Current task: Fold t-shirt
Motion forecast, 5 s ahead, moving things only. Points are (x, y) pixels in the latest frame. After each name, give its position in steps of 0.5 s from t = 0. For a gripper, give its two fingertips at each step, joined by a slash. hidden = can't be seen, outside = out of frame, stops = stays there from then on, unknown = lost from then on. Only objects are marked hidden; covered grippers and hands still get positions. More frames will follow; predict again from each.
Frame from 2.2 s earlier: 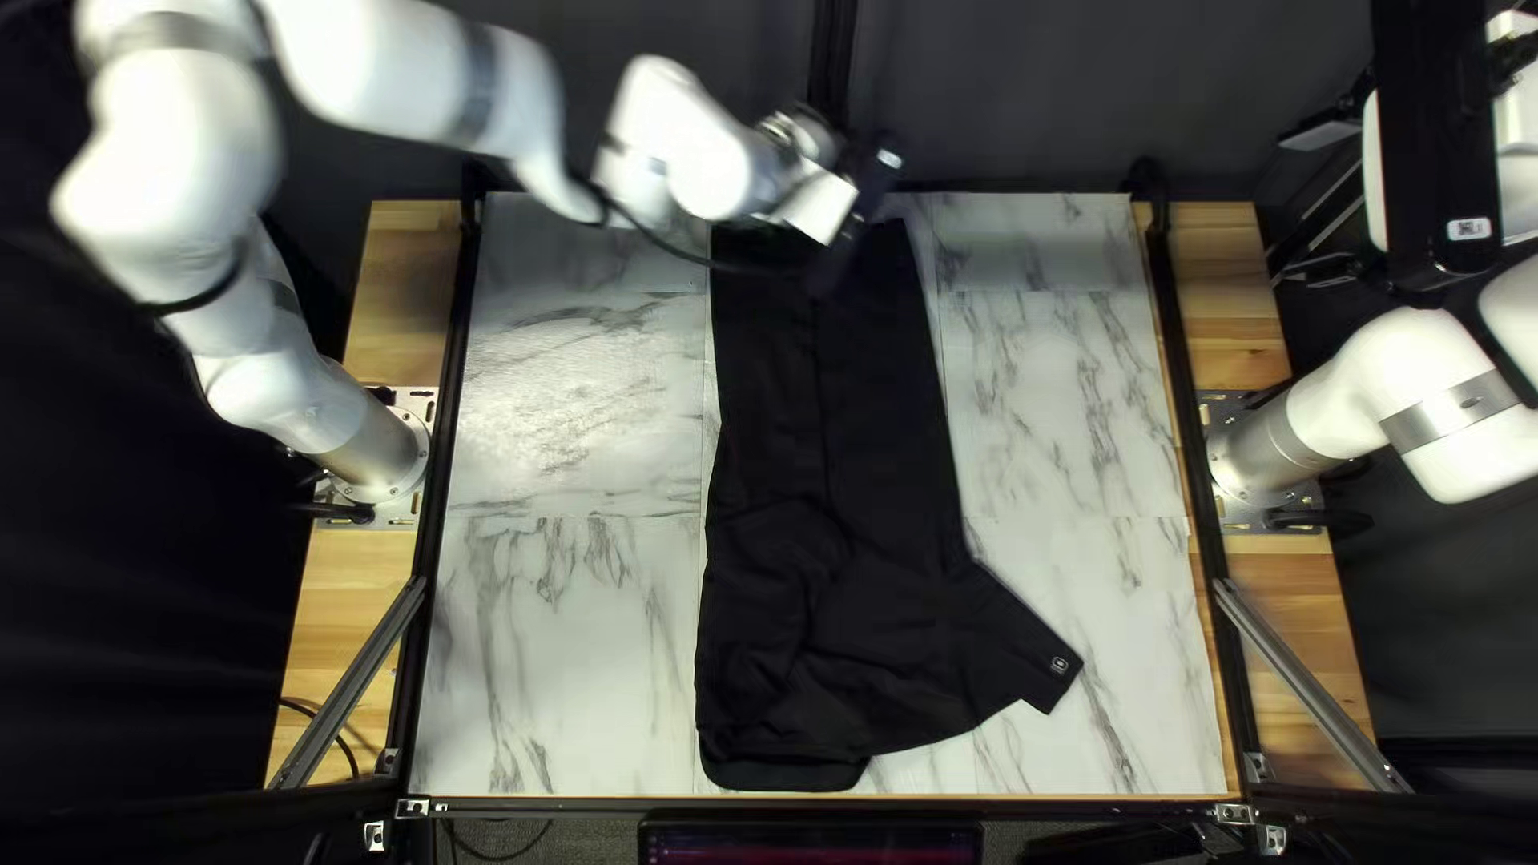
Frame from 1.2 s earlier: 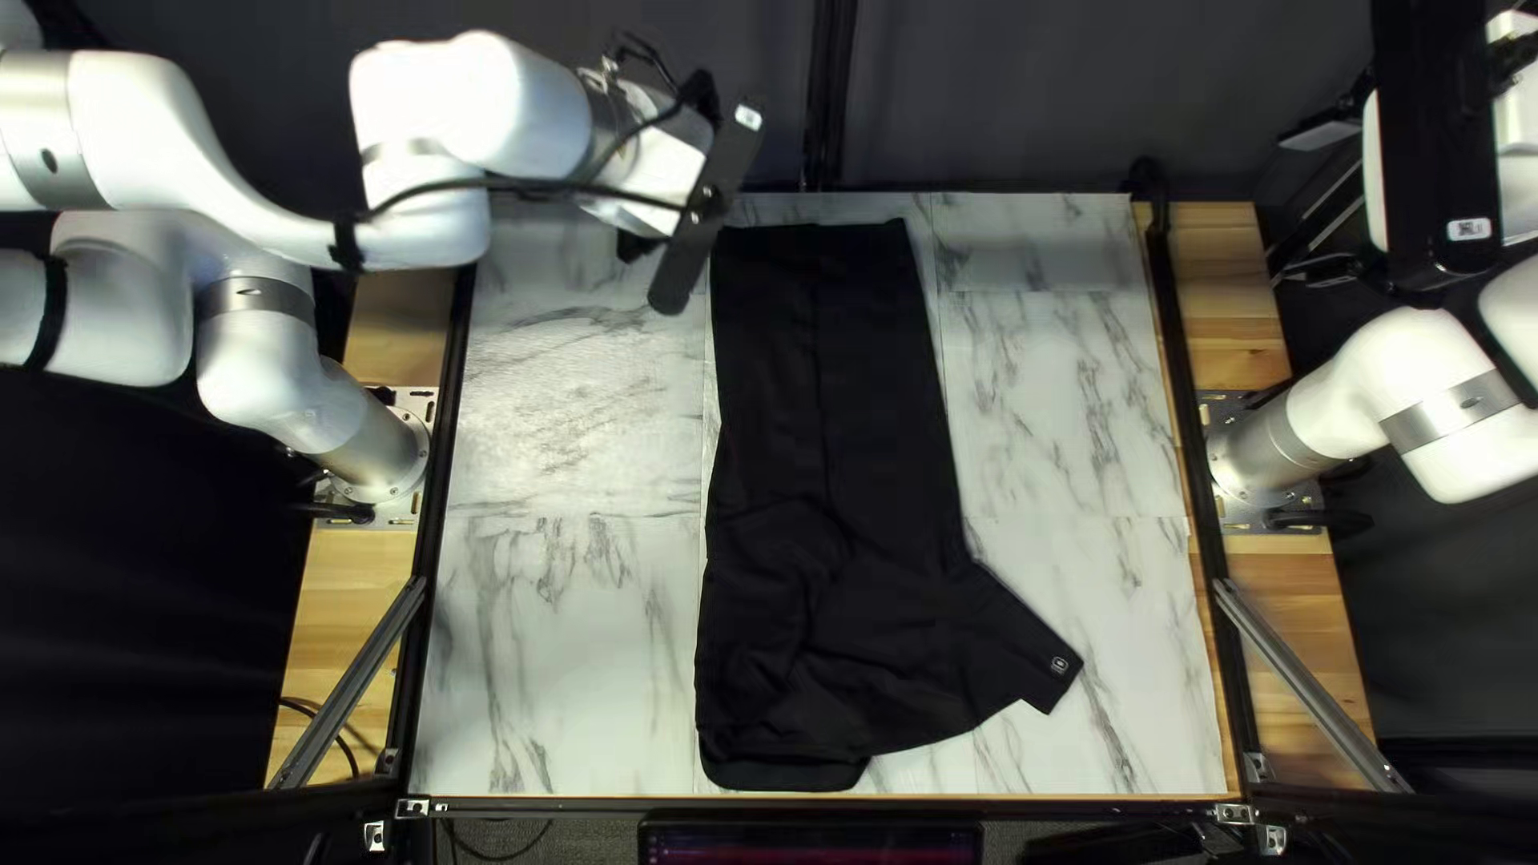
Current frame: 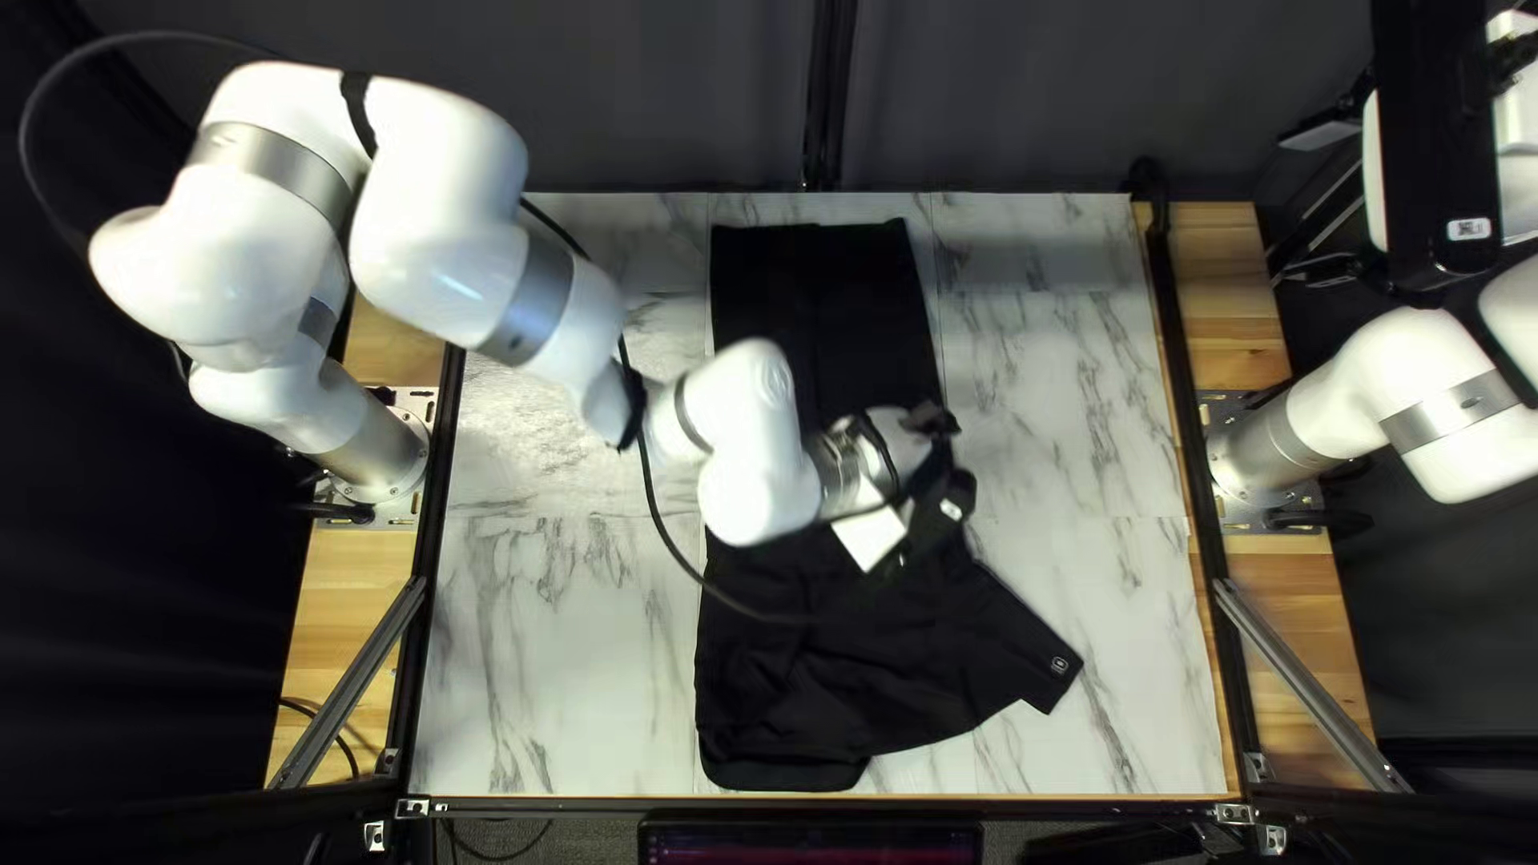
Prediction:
left gripper: (956, 428)/(923, 490) (963, 466)/(928, 528) (975, 514)/(940, 576) (990, 587)/(960, 644) (974, 611)/(951, 661) (977, 616)/(957, 664) (980, 621)/(964, 667) (867, 491)/(843, 567) (662, 275)/(618, 380) (532, 164)/(466, 273) (497, 148)/(440, 265)

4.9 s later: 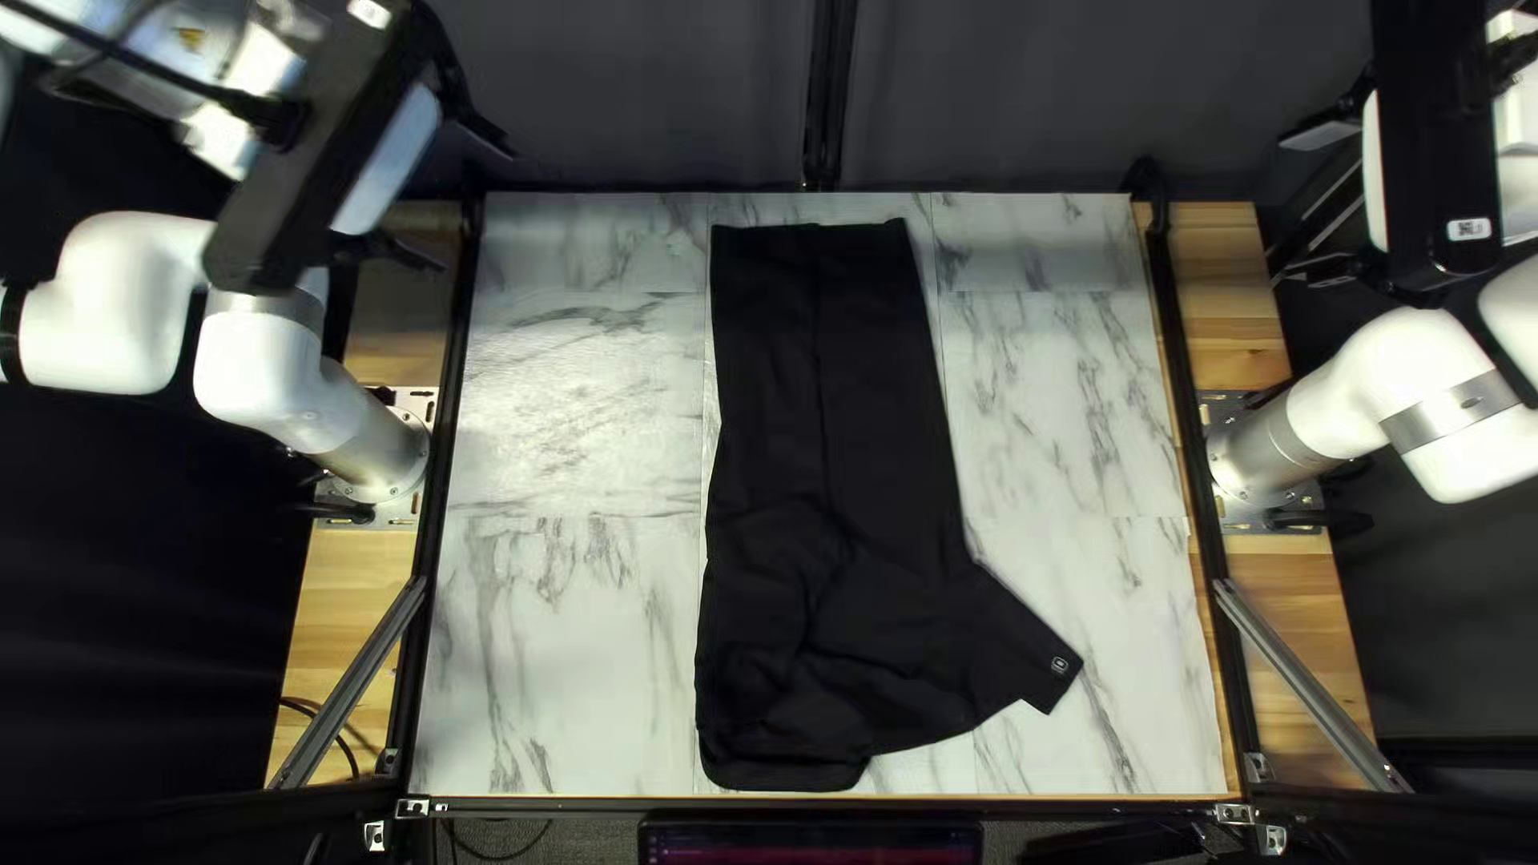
left gripper: (514, 156)/(457, 272) (408, 106)/(356, 233) stops
right gripper: (1279, 144)/(1269, 279) (1278, 144)/(1269, 279) (1273, 148)/(1265, 282) (1128, 291)/(1153, 402) (1020, 548)/(1081, 601) (1026, 574)/(1091, 625) stops

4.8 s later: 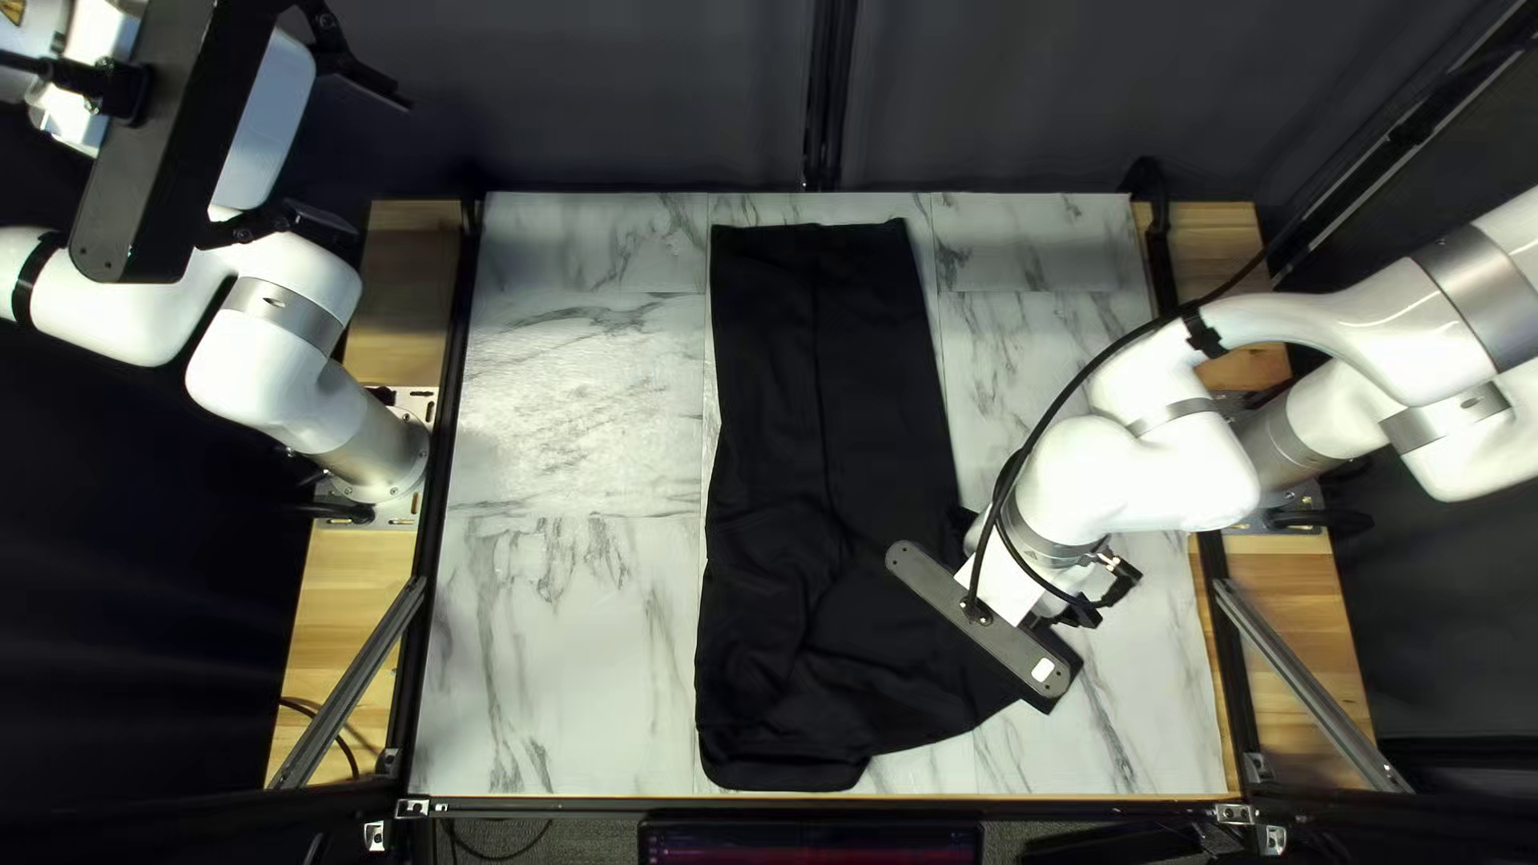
right gripper: (1026, 574)/(1091, 625) (1026, 574)/(1091, 625) (1026, 574)/(1091, 625) (1026, 574)/(1091, 625) (1026, 574)/(1091, 625) (1026, 574)/(1091, 625) (1026, 574)/(1091, 625) (1026, 574)/(1091, 625) (1017, 589)/(1080, 638) (999, 619)/(1057, 666) (995, 625)/(1053, 668)

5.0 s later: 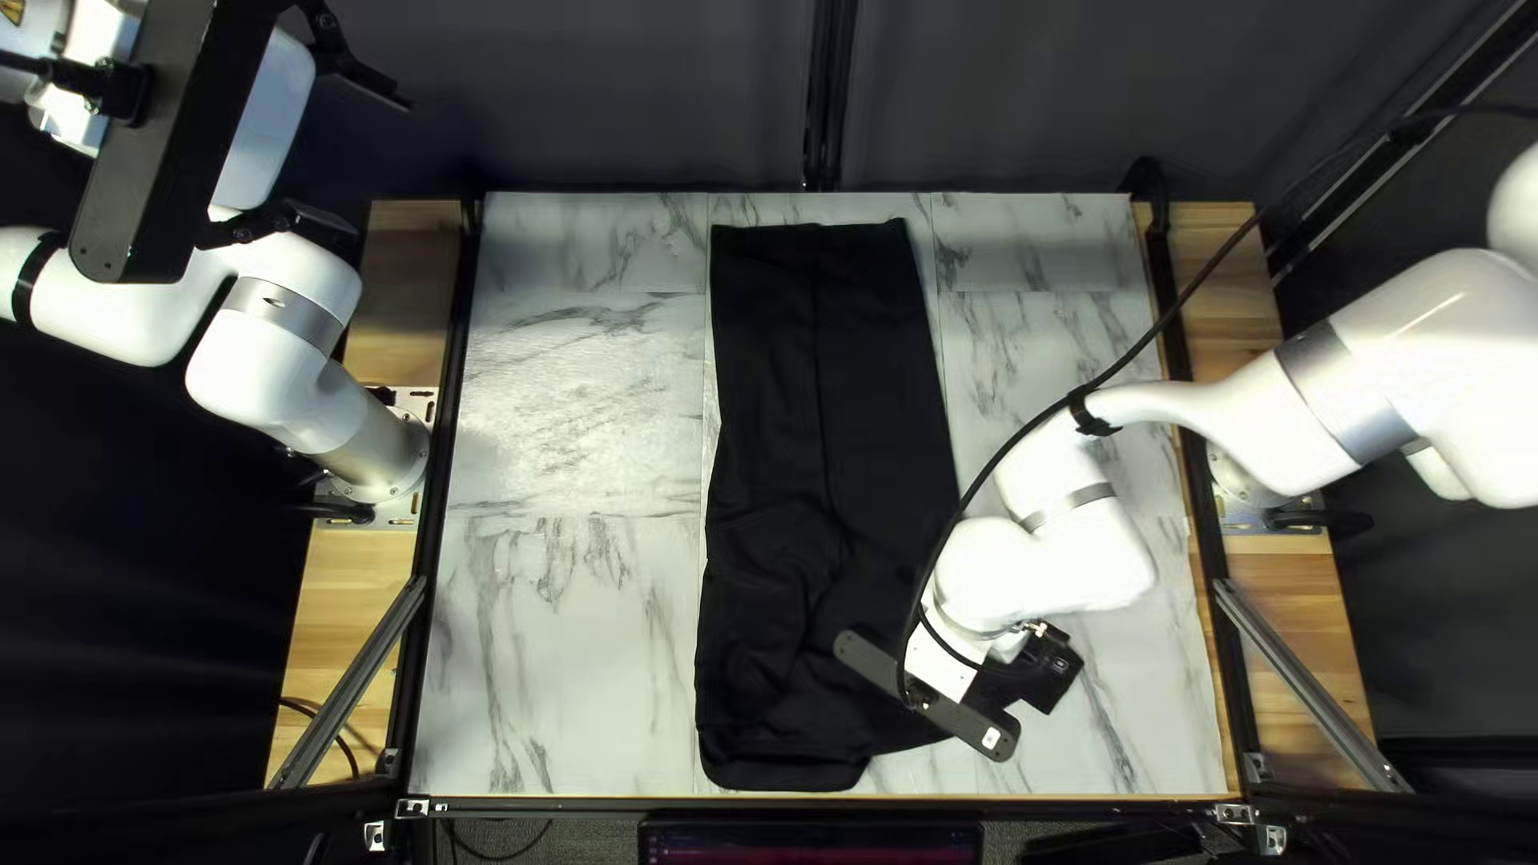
right gripper: (995, 625)/(1053, 668) (979, 625)/(1035, 660) (965, 622)/(1019, 653) (961, 621)/(1000, 642) (970, 622)/(983, 630) (974, 604)/(981, 609) (974, 573)/(981, 577) (968, 569)/(975, 573) (960, 563)/(967, 567) (951, 556)/(958, 561) (941, 549)/(948, 554)

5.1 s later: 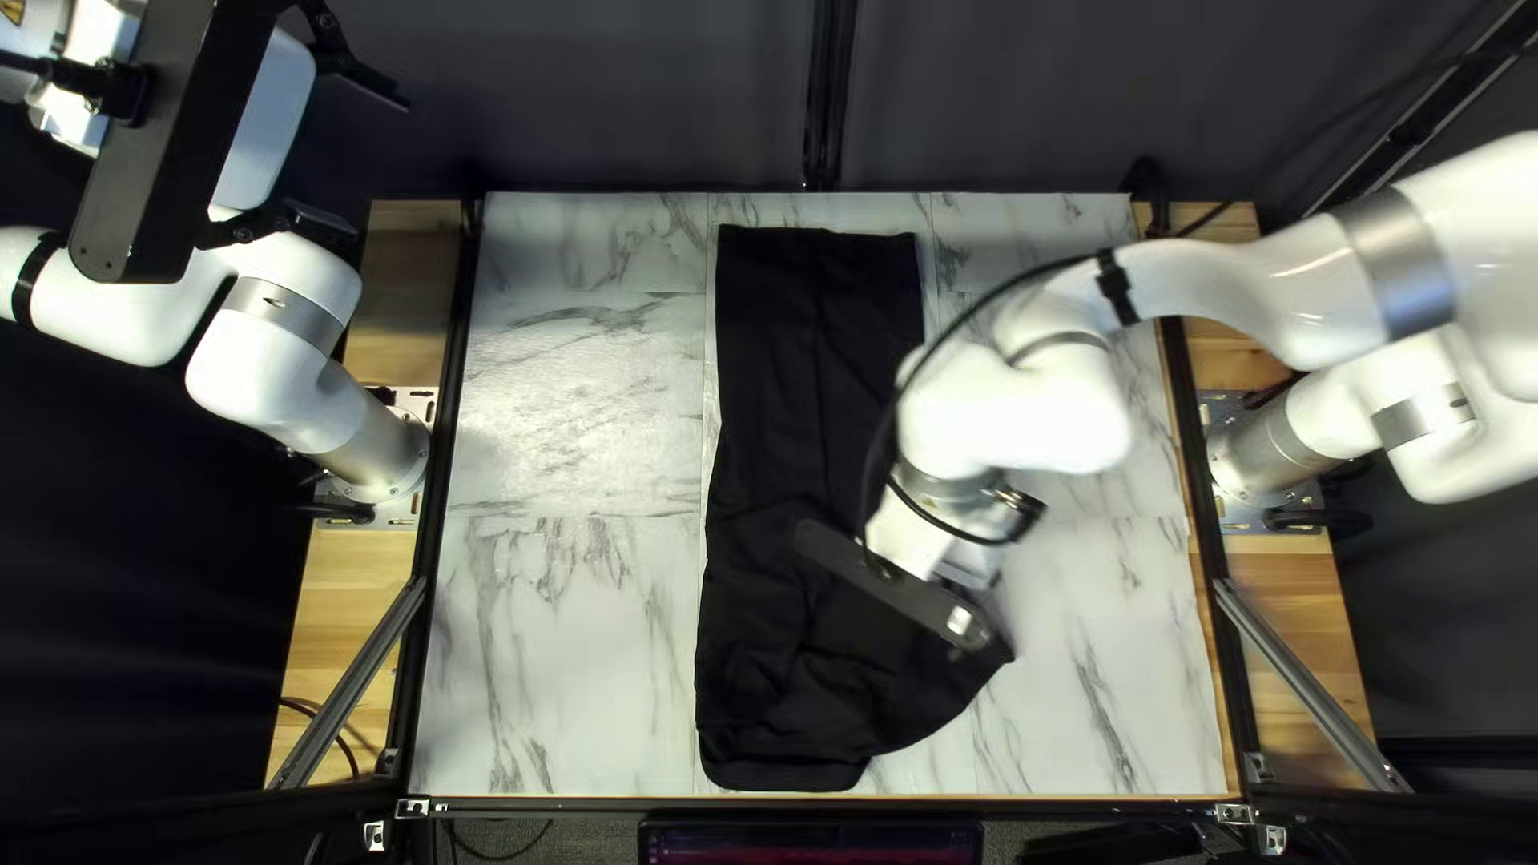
right gripper: (940, 548)/(947, 553) (898, 530)/(905, 534) (856, 511)/(863, 516) (839, 518)/(849, 523) (808, 510)/(855, 539) (807, 555)/(869, 589) (845, 500)/(907, 538) (875, 451)/(938, 492) (888, 399)/(950, 437) (896, 311)/(957, 342) (894, 274)/(959, 287)

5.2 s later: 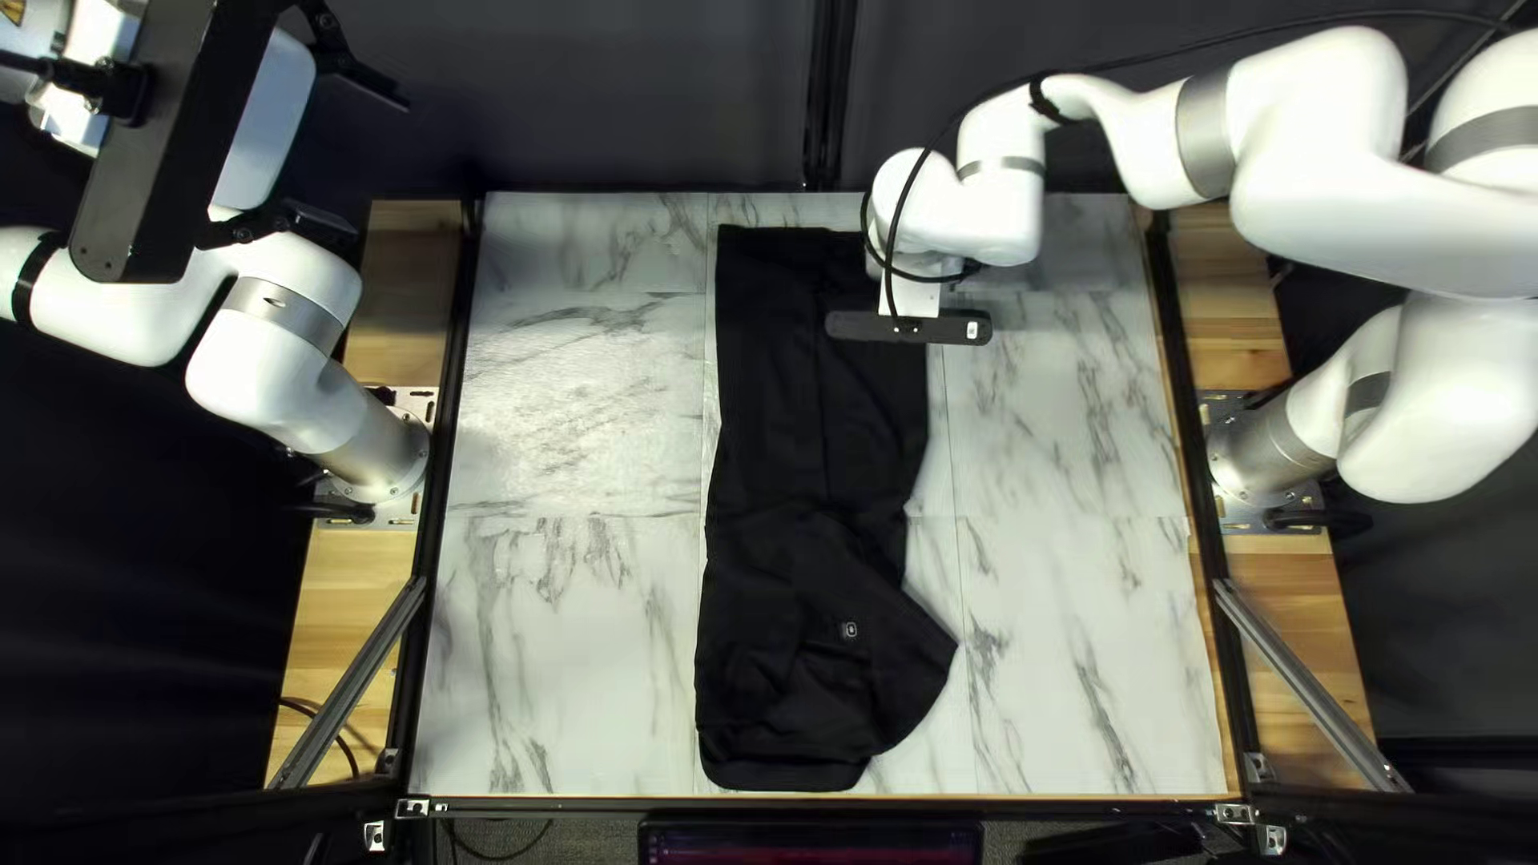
right gripper: (892, 269)/(959, 274) (891, 255)/(958, 250) (889, 261)/(951, 250) (892, 274)/(944, 261) (905, 273)/(924, 269) (910, 270)/(919, 267) (899, 265)/(906, 264) (871, 257)/(878, 257) (829, 257)/(838, 258) (793, 273)/(807, 275) (784, 245)/(835, 258)

